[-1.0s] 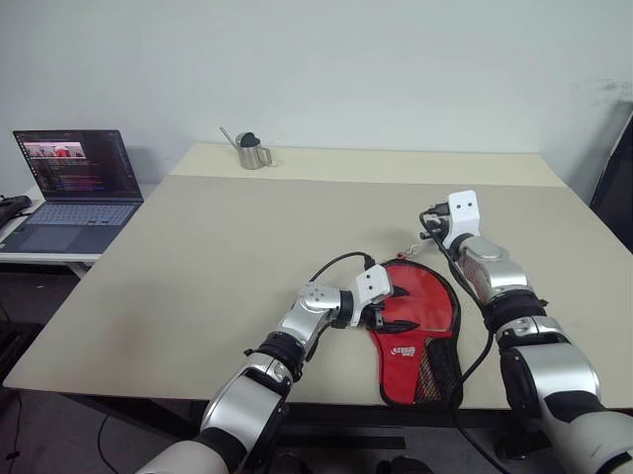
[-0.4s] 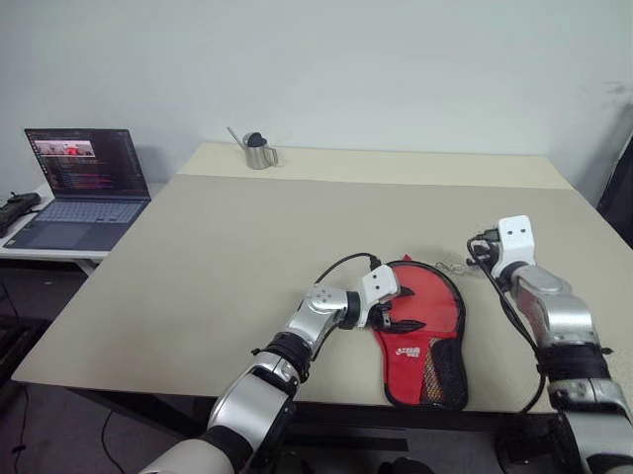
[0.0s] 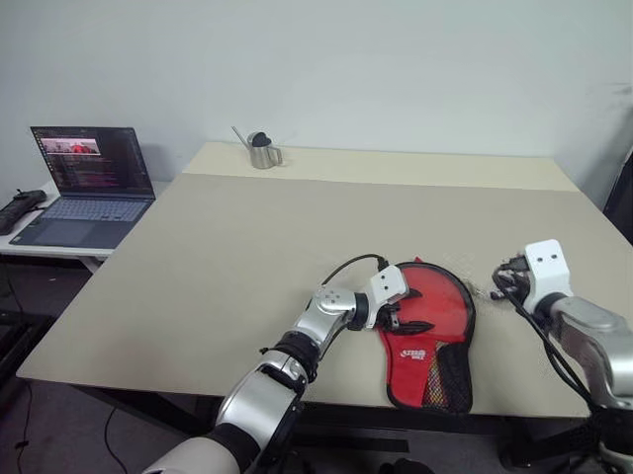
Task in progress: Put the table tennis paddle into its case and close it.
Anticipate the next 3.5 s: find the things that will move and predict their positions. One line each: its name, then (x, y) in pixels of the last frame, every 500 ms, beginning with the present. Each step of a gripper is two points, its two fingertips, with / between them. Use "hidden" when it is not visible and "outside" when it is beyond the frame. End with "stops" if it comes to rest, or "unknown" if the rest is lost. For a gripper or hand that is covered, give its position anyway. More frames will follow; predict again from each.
red and black paddle case: (428, 334) (430, 335) (433, 337) (438, 342) (438, 342) (438, 342) (434, 340) (427, 338)
white pom-pom zipper pull: (505, 290) (514, 318) (518, 357) (523, 398) (503, 444) (481, 453) (474, 442) (462, 434)
left gripper: (434, 326)/(422, 294) (437, 328)/(426, 296) (440, 330)/(429, 298) (445, 334)/(434, 301) (445, 334)/(435, 301) (445, 333)/(435, 301) (441, 324)/(432, 292) (435, 310)/(426, 276)
right gripper: (496, 290)/(501, 281) (501, 305)/(508, 301) (500, 340)/(511, 335) (500, 383)/(514, 374) (482, 437)/(495, 426) (458, 448)/(473, 436) (465, 393)/(491, 371) (486, 317)/(519, 292)

